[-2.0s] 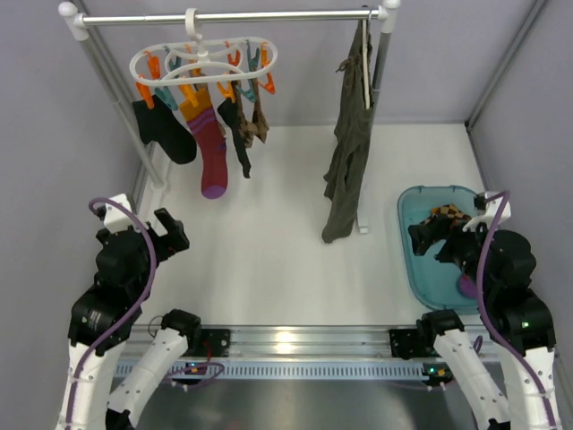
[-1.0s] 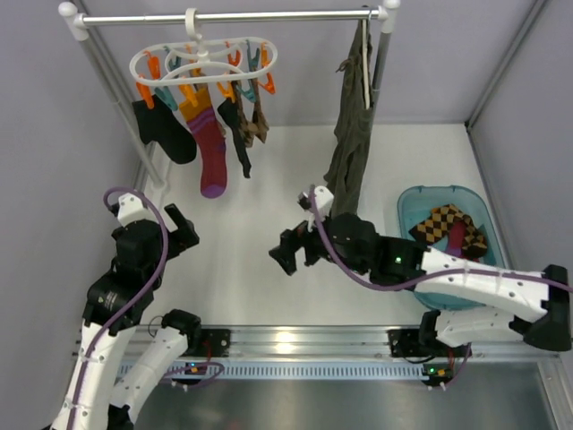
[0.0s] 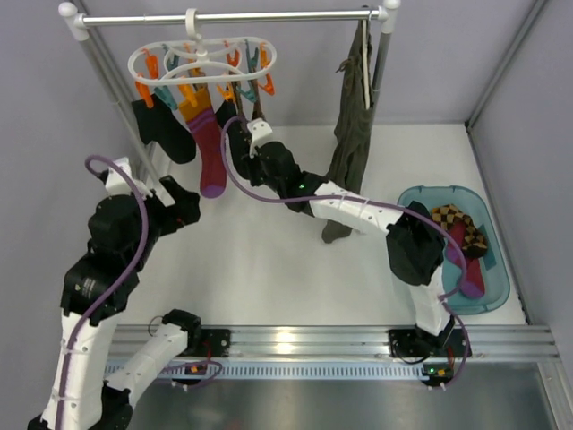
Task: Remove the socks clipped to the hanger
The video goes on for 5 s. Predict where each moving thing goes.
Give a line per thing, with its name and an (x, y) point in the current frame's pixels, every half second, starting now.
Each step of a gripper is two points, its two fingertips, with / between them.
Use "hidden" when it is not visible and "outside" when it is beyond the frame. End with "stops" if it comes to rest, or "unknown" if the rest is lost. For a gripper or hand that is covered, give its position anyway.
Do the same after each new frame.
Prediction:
black sock: (235, 136) (238, 145) (239, 152) (239, 157) (241, 159) (277, 219) (319, 215) (413, 232) hidden hidden (443, 262)
robot's left gripper: (163, 206)/(197, 194) (189, 122)/(225, 117) (208, 113)/(246, 109) (216, 99)/(241, 96) (229, 93)/(238, 92) (231, 91)/(240, 90) (220, 126)/(257, 121) (194, 177)/(230, 172) (177, 197)/(214, 192) (155, 205)/(192, 194) (137, 201)/(175, 188)
robot's right gripper: (245, 166)/(246, 165) (246, 181)/(246, 181) (247, 193)/(247, 192) (245, 193)/(245, 193) (248, 196)/(248, 196) (270, 216)/(270, 216) (320, 213)/(320, 213) (418, 212)/(418, 212) (412, 214)/(448, 223) (274, 253)/(295, 231) (194, 183)/(225, 170)

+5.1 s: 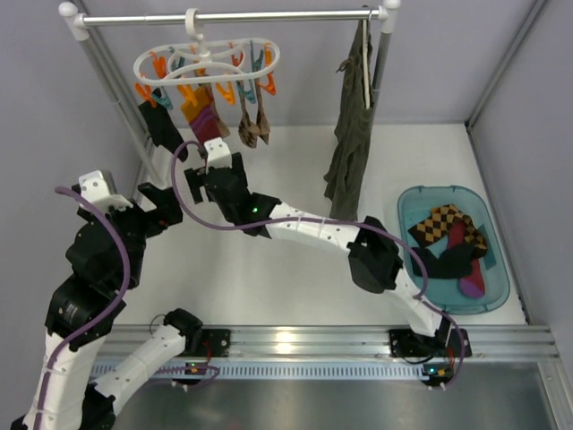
maroon sock with orange cuff: (207, 137) (210, 129) (214, 135) (218, 147) (218, 150) (241, 167) (304, 208) (385, 218) (416, 231) (437, 239) (437, 238)
tan and orange argyle sock: (214, 108) (214, 108) (214, 108) (212, 112) (213, 111) (214, 112) (215, 114) (203, 115) (209, 115) stops
brown checkered sock: (246, 116) (245, 116) (245, 115) (240, 118) (242, 118) (244, 116) (247, 114) (231, 121) (239, 119) stops
brown checkered sock: (261, 112) (261, 111) (261, 110) (257, 113) (258, 113) (260, 112) (263, 110) (249, 117) (255, 116) stops
robot's left gripper: (135, 201)/(173, 188) (143, 197)/(182, 187) (154, 155)/(194, 144) (177, 107)/(217, 96) (175, 104)/(206, 94) (186, 97)/(194, 94) (187, 99)/(209, 92) (173, 142)/(210, 132) (158, 179)/(196, 169) (167, 176)/(204, 166) (169, 173)/(200, 162)
robot's right gripper: (196, 181)/(226, 170) (216, 153)/(237, 148) (236, 176)/(236, 175) (243, 173)/(244, 173) (241, 182)/(242, 182) (240, 190)/(241, 190) (292, 222)/(293, 222) (401, 210)/(401, 210) (428, 211)/(459, 225) (370, 201)/(391, 195) (340, 256)/(341, 220)

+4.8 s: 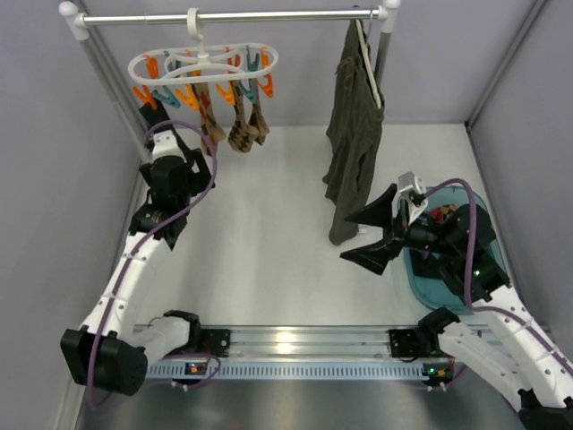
black sock: (168, 133) (171, 127) (178, 128) (198, 137) (238, 139) (261, 133) (273, 128) hidden (312, 220) (373, 242) (435, 264)
tan and orange argyle sock: (209, 117) (211, 117) (209, 114) (204, 110) (201, 131) (204, 140) (205, 140) (205, 138) (201, 143) (206, 132) (206, 129)
brown checkered sock: (239, 120) (241, 119) (239, 118) (235, 109) (221, 101) (213, 99) (209, 98) (209, 97) (213, 102) (237, 111) (239, 112)
brown checkered sock: (257, 114) (258, 115) (256, 113) (253, 106) (233, 93) hidden hidden hidden (228, 99) (253, 103) (255, 104)
robot's left gripper: (172, 181)/(205, 171) (180, 148)/(197, 144) (189, 147)/(189, 147) (229, 157)/(229, 157) (276, 145)/(276, 145) (297, 137)/(297, 137) (300, 136)/(300, 136) (298, 142)/(298, 142) (292, 194)/(292, 194) (360, 260)/(360, 260) (445, 244)/(464, 265)
robot's right gripper: (341, 250)/(344, 217) (337, 261)/(336, 224) (318, 234)/(321, 201) (274, 154)/(299, 128) (234, 132)/(270, 108) (225, 132)/(253, 107) (221, 116)/(244, 95) (228, 97)/(232, 94) (209, 147)/(240, 114) (357, 172)/(393, 140) (435, 171)/(477, 156)

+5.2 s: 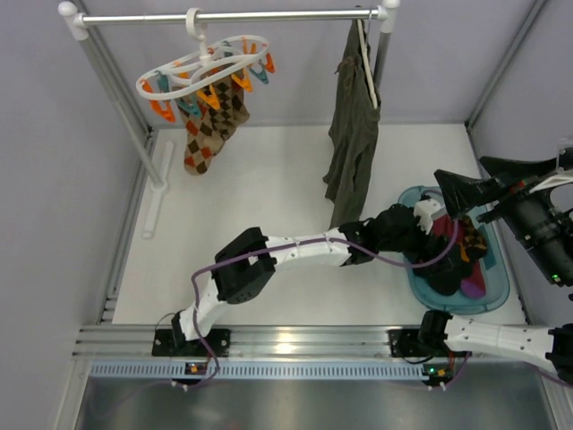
tan and orange argyle sock: (199, 136) (202, 142) (206, 128) (202, 130) (196, 129) (196, 130) (197, 123) (210, 119) (260, 115) (260, 120) (248, 133)
white clip hanger: (204, 69) (204, 69) (206, 69) (204, 69) (204, 69) (204, 69) (204, 69) (208, 70) (240, 68) (251, 68) (250, 68)
brown checkered sock: (226, 108) (223, 114) (240, 116) (229, 109) (226, 108) (232, 115) (230, 113) (228, 110) (252, 122) (277, 105) (272, 109)
brown checkered sock: (238, 100) (237, 99) (259, 106) (245, 101) (240, 100) (250, 102) (246, 101) (242, 101) (269, 97) (296, 97) (290, 97)
robot's left gripper: (431, 247)/(452, 268) (300, 228)/(332, 241) (211, 184)/(241, 177) (202, 146)/(232, 139) (191, 142)/(220, 133) (180, 149)/(211, 139) (191, 134)/(191, 134) (228, 148)/(229, 148) (279, 144)/(279, 144) (266, 145)/(268, 145) (208, 151)/(227, 144)
robot's right gripper: (440, 168)/(482, 156) (392, 169)/(436, 155) (339, 176)/(378, 153) (322, 181)/(357, 155) (304, 182)/(336, 154) (301, 181)/(330, 153) (297, 182)/(325, 154) (303, 185)/(331, 157) (319, 157)/(352, 130) (314, 155)/(347, 130) (309, 166)/(340, 142)

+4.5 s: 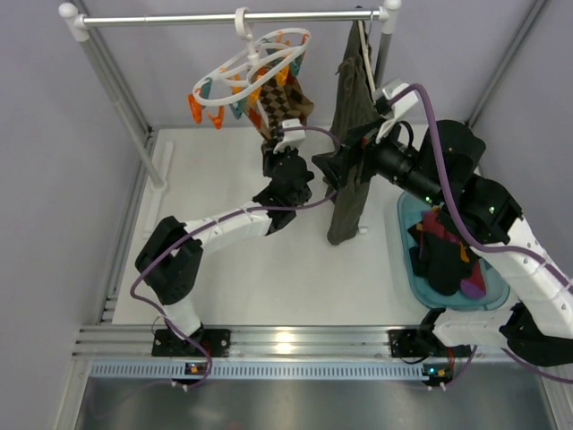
tan and orange argyle sock: (260, 120) (247, 134) (236, 144) (237, 129) (235, 134) (240, 133) (240, 130) (246, 140) (258, 154) (274, 146) (282, 144)
white clip hanger: (252, 68) (250, 68) (249, 68) (250, 67) (248, 68) (250, 67) (253, 67) (254, 67) (259, 63) (260, 58) (255, 54)
brown checkered sock: (278, 104) (272, 110) (267, 114) (266, 111) (256, 113) (260, 113) (261, 111) (248, 117) (240, 130) (244, 136) (242, 145)
brown checkered sock: (298, 97) (290, 97) (283, 97) (284, 101) (273, 97) (278, 96) (278, 96) (250, 105) (227, 121) (228, 130) (222, 144)
robot's left gripper: (263, 146)/(266, 146) (204, 152)/(226, 144) (191, 175)/(224, 164) (195, 181)/(229, 175) (152, 99)/(192, 85) (167, 79)/(196, 70) (196, 92)/(214, 86) (224, 99)/(241, 100) (280, 109)/(298, 112) (302, 90)/(321, 95) (304, 93)/(325, 98)
robot's right gripper: (314, 155)/(347, 130) (309, 167)/(340, 142) (309, 164)/(339, 140) (309, 166)/(338, 141) (314, 167)/(343, 146) (316, 176)/(343, 153) (318, 177)/(344, 153) (320, 176)/(346, 153) (324, 176)/(350, 152) (331, 180)/(357, 154) (302, 187)/(325, 162)

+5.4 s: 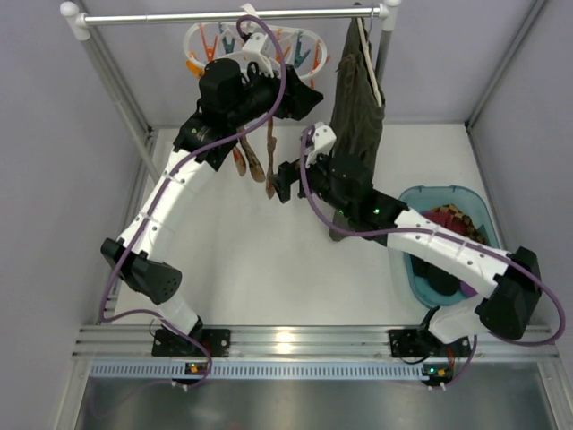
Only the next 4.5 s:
tan and orange argyle sock: (271, 150) (280, 148) (281, 146) (284, 147) (281, 144) (268, 151) (260, 149) (266, 174) (318, 221) (401, 237)
brown checkered sock: (231, 136) (226, 143) (231, 139) (228, 144) (227, 144) (229, 142) (226, 135) (222, 122) (221, 124) (224, 132)
robot's left gripper: (299, 90)/(322, 95) (297, 86)/(319, 90) (297, 83)/(319, 87) (282, 108)/(311, 113) (235, 107)/(268, 107) (241, 104)/(279, 101) (236, 94)/(272, 94) (249, 90)/(259, 90) (248, 89)/(263, 90) (241, 88)/(278, 91)
robot's right gripper: (269, 177)/(298, 160) (258, 172)/(286, 160) (270, 152)/(284, 147) (279, 154)/(279, 154) (272, 155)/(272, 155) (258, 168)/(259, 168) (251, 172)/(252, 172) (252, 177)/(252, 177) (302, 206)/(302, 206) (398, 214)/(398, 214)

